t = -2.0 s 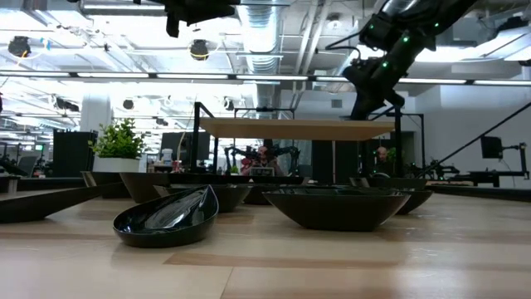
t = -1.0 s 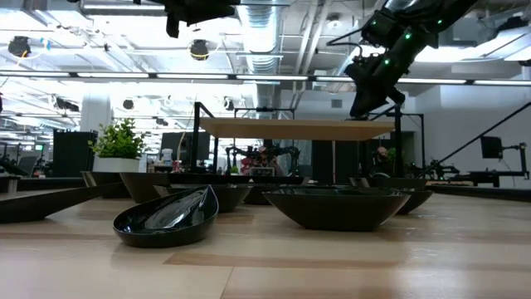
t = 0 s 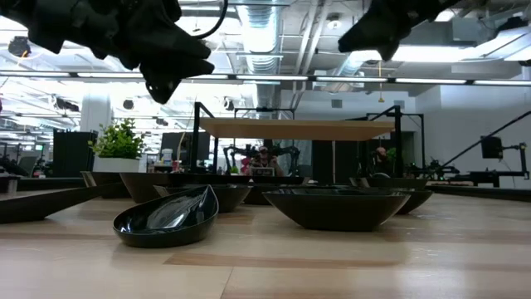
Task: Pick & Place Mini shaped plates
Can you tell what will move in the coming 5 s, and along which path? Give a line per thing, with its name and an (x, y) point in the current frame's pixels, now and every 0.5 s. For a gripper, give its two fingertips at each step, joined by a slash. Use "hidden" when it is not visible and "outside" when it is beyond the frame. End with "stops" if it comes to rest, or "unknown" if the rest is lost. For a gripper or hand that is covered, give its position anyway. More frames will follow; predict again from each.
robot's left gripper: (211, 129)/(207, 121) (200, 107)/(192, 100) (183, 162)/(177, 155) (187, 159)/(183, 151) (202, 147)/(202, 142) (173, 186)/(172, 181) (113, 210)/(104, 205) (80, 230)/(69, 227) (70, 269)/(57, 269) (79, 270)/(67, 272) (83, 290)/(72, 292)
robot's right gripper: (340, 42)/(340, 46) (373, 19)/(369, 26) (385, 5)/(379, 13) outside outside outside outside outside outside outside outside

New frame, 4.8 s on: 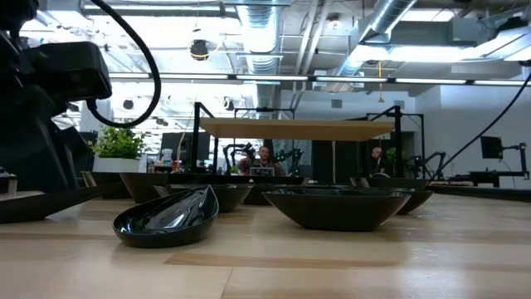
robot's left gripper: (81, 284)/(70, 287) (84, 297)/outside (84, 297)/outside (81, 282)/(78, 282) (90, 246)/(89, 246) (87, 271)/(74, 270) (67, 280)/(47, 281) outside outside (72, 270)/(53, 268) (76, 271)/(61, 270)

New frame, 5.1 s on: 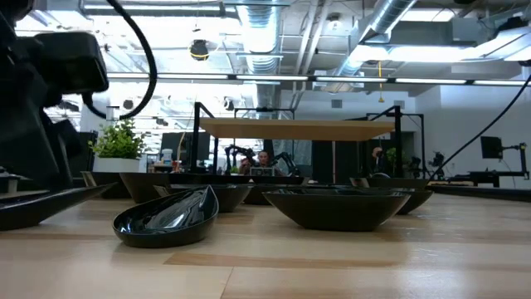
black teardrop mini plate: (35, 208) (34, 208) (31, 208) (30, 208) (32, 208) (33, 210) (33, 207) (46, 181) (93, 107) (203, 3) (295, 6)
robot's left gripper: (72, 282)/(59, 281) (62, 292)/(48, 290) (54, 291)/(47, 290) (67, 294)/(51, 294) outside outside outside outside (147, 176)/(145, 174) (242, 52)/(242, 51) (300, 53)/(301, 51)
robot's right gripper: outside outside outside outside outside outside outside outside outside outside (346, 15)/(347, 18)

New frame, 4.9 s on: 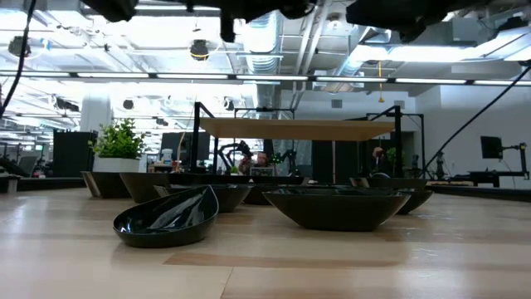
black teardrop mini plate: (294, 6) (302, 6) (302, 10) (301, 13) stops
robot's right gripper: (346, 16)/(346, 21) (343, 1)/(345, 5) (330, 5)/(337, 16) (323, 3)/(330, 16) outside/(332, 11) (309, 14)/(315, 26) (307, 10)/(312, 21) outside/(308, 6) (311, 5)/(315, 11) (297, 16)/(302, 20) (303, 8)/(307, 11)

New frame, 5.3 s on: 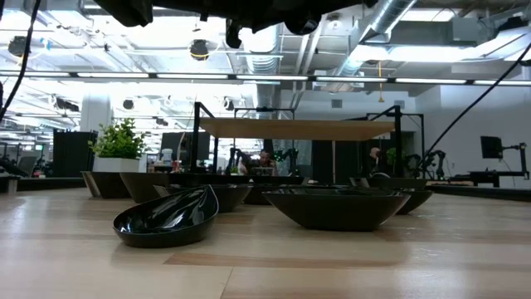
robot's right gripper: (305, 9)/(310, 13) outside/(318, 5) (312, 0)/(316, 4) (313, 2)/(315, 4) (314, 3)/(316, 5) (315, 4)/(318, 9) (309, 11)/(316, 18) (310, 13)/(314, 17) stops

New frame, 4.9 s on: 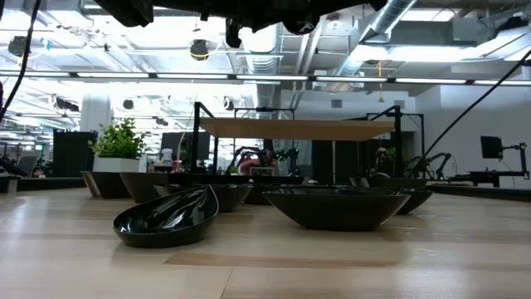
black teardrop mini plate: (301, 17) (303, 53) (309, 163) (311, 192) stops
black square mini bowl: (204, 198) (203, 198) (193, 198) stops
robot's left gripper: (297, 59)/(299, 58) (296, 59)/(300, 56) (285, 41)/(291, 36) (199, 30)/(196, 21) (175, 55)/(170, 46) (175, 52)/(170, 42) stops
robot's right gripper: (309, 11)/(313, 15) (310, 12)/(312, 14) (320, 27)/(321, 27) (326, 73)/(326, 74) (295, 138)/(294, 139) (288, 182)/(289, 181) (288, 183)/(290, 183) (297, 186)/(297, 188) (300, 187)/(298, 189) (304, 194)/(302, 195) (299, 193)/(299, 193)

